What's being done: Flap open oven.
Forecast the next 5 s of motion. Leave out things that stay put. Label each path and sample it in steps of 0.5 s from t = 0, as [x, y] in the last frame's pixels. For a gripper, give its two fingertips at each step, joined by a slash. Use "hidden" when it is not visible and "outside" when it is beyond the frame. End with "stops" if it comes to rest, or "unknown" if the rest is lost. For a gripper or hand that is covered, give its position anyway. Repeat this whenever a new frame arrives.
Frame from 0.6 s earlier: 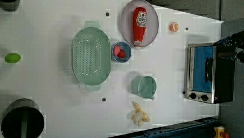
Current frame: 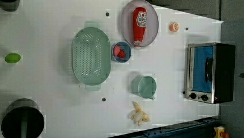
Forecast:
blue oven door with black handle: [202, 69] [202, 69] [202, 69] [202, 69] [202, 69] [202, 69] [202, 69] [202, 69] [201, 69] [196, 69] [187, 69]
robot gripper: [239, 76]/[241, 75] [231, 81]/[231, 79] [227, 83]/[225, 81] [234, 73]/[233, 72] [227, 73]/[226, 72] [222, 69]/[221, 68] [212, 71]/[211, 69] [208, 71]/[207, 70] [205, 70]/[203, 69] [193, 68]/[192, 67] [178, 69]/[176, 68]

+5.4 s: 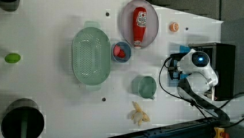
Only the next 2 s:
robot gripper: [172, 69]/[170, 68] [169, 68]/[168, 67] [169, 66]/[168, 61] [192, 58]/[195, 53] [208, 53]/[212, 49]

